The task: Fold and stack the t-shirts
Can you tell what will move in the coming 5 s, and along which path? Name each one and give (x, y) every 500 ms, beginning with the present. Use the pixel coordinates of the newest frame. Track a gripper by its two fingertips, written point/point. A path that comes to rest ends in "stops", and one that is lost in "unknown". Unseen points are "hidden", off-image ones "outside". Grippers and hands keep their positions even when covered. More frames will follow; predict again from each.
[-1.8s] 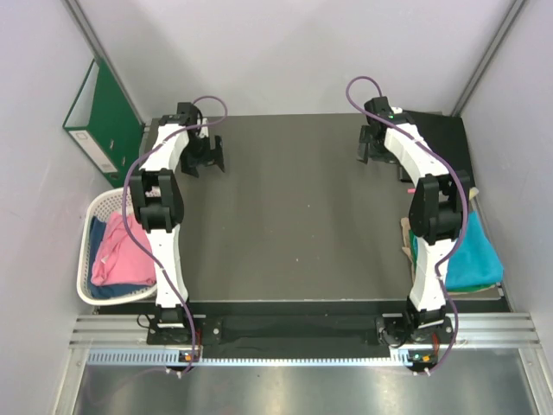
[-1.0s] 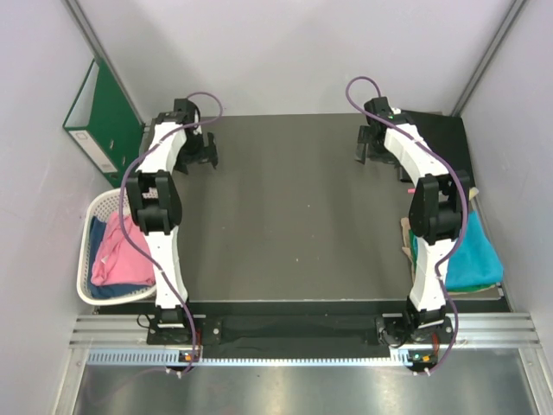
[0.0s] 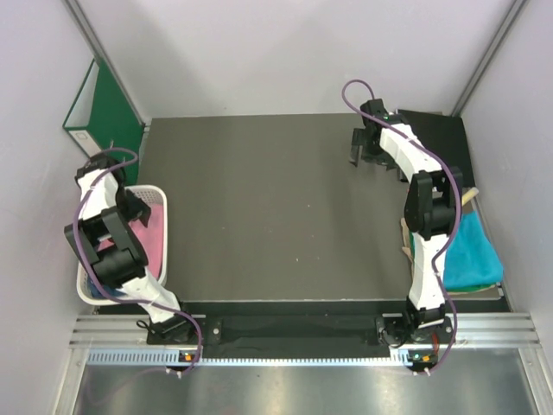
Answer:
pink t-shirt: (128, 246) (128, 246) (123, 232) (184, 187) (305, 155) (301, 180) (296, 194) (296, 194) (271, 175) (262, 138) (270, 160)
robot's left gripper: (120, 245)/(145, 227) (138, 240)/(139, 239) (127, 214)/(127, 214) (196, 140)/(196, 140) (266, 141)/(266, 141) (243, 210)/(243, 210) (230, 188)/(257, 187) (259, 191)/(265, 191) (242, 155)/(242, 155) (263, 74)/(263, 74) (281, 115)/(281, 115)
robot's right gripper: (358, 165)/(386, 169) (357, 167)/(385, 170) (354, 164)/(382, 168) (354, 164)/(381, 167) (365, 169)/(392, 174) (363, 166)/(390, 172) (357, 169)/(384, 176) stops

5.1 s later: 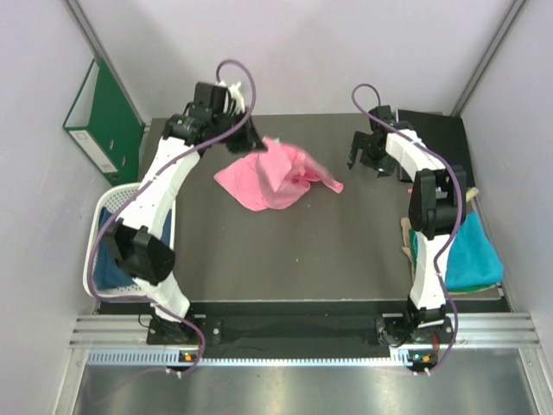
pink t-shirt: (274, 175) (250, 198) (236, 213) (236, 213) (236, 213) (246, 207) (264, 196) (282, 185) (286, 185) stops
robot's left gripper: (265, 148)/(265, 148) (184, 192)/(216, 182) (203, 186)/(234, 181) (223, 193)/(251, 192) (228, 186)/(255, 184) (229, 192)/(257, 192) (256, 194)/(256, 194) (222, 165)/(222, 165) (203, 178)/(222, 171) (228, 189)/(251, 184) (241, 202)/(253, 201)
robot's right gripper: (351, 168)/(377, 175) (315, 161)/(341, 165) (300, 156)/(324, 161) (278, 163)/(298, 169) (273, 167)/(279, 171) (279, 167)/(279, 167) (328, 143)/(328, 143) (364, 169)/(364, 169) (372, 179)/(372, 179) (373, 188)/(373, 188) (372, 188)/(372, 188)

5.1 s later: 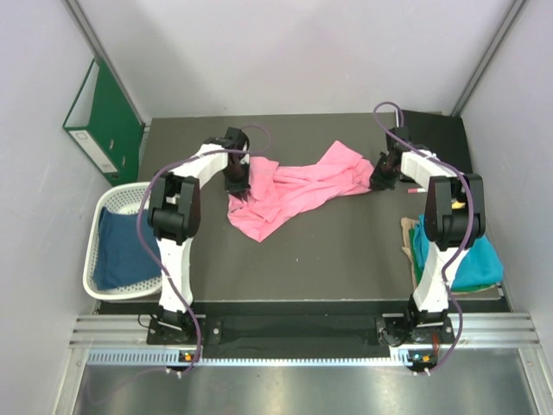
pink t-shirt: (289, 187) (289, 177) (284, 170) (283, 172) (283, 173) (284, 175) stops
robot's left gripper: (245, 200)/(245, 200) (215, 153)/(215, 153) (213, 155)/(214, 155) (214, 176)/(214, 176) (213, 176)/(213, 176) (213, 178)/(213, 178) (215, 183)/(215, 183) stops
robot's right gripper: (372, 188)/(372, 188) (362, 186)/(386, 197) (346, 149)/(365, 160) (341, 156)/(343, 157) (349, 149)/(349, 149) (352, 186)/(352, 186) (348, 198)/(350, 199) (345, 190)/(363, 203) (346, 193)/(357, 208) stops

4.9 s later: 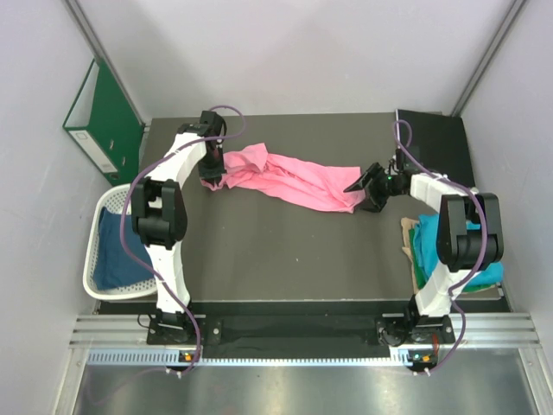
robot's right gripper: (346, 192)/(355, 206) (346, 189)/(356, 203) (346, 193)/(354, 206) (343, 193)/(352, 206) (341, 191)/(349, 204) (340, 186)/(348, 199) (339, 190)/(348, 202) (344, 197)/(344, 198) (344, 200)/(345, 202) (343, 200)/(347, 206) (346, 200)/(346, 200)

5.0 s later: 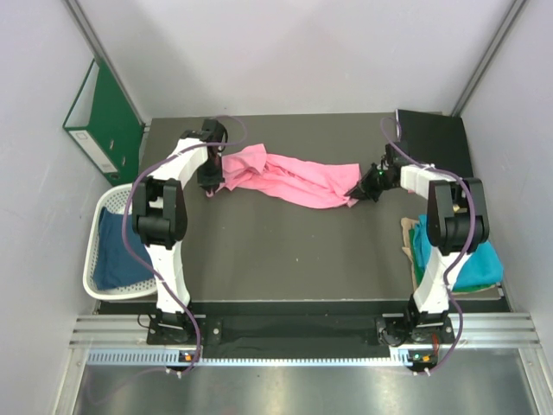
pink t-shirt: (285, 176) (278, 170) (281, 174) (282, 176) (282, 176) (282, 176) (282, 176) (282, 176) (281, 174) (280, 171) (278, 149)
robot's left gripper: (212, 193)/(212, 193) (195, 169)/(195, 169) (188, 186)/(211, 183) (192, 184)/(214, 180) (202, 180)/(225, 175) (232, 160)/(254, 150) (247, 163)/(267, 152) (250, 170)/(269, 159) (257, 165)/(260, 164) (239, 144)/(239, 144) (195, 93)/(195, 93)
robot's right gripper: (346, 196)/(346, 196) (355, 174)/(355, 174) (352, 191)/(354, 194) (353, 191)/(353, 191) (354, 179)/(354, 179) (354, 178)/(354, 178) (353, 179)/(353, 179) (353, 181)/(353, 181) (353, 185)/(353, 185) (355, 168)/(355, 168) (389, 103)/(389, 103)

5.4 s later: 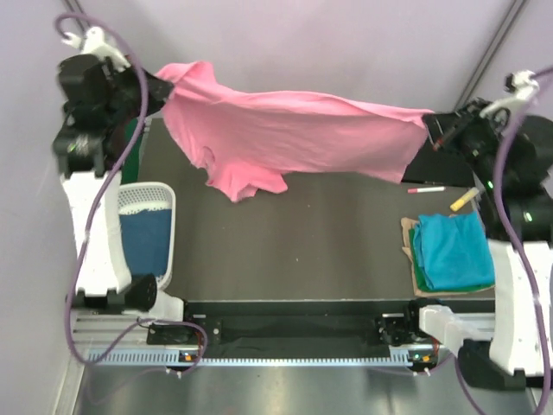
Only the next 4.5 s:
pink t-shirt: (276, 132) (276, 173) (284, 222) (281, 213) (285, 213) (285, 207) (284, 204) (285, 211) (285, 217) (285, 218)
robot's left gripper: (169, 84)/(169, 84) (118, 134)/(118, 134) (185, 116)/(185, 116) (214, 127)/(214, 127) (228, 131)/(228, 131) (221, 117)/(221, 117) (223, 142)/(223, 142) (216, 166)/(216, 166) (211, 199)/(211, 199) (211, 219)/(211, 219)
robot's right gripper: (429, 113)/(429, 113) (474, 162)/(474, 162) (421, 159)/(421, 159) (393, 158)/(393, 158) (371, 142)/(371, 142) (365, 128)/(365, 128) (365, 153)/(365, 153) (382, 167)/(382, 167) (381, 178)/(382, 178) (374, 171)/(396, 184)

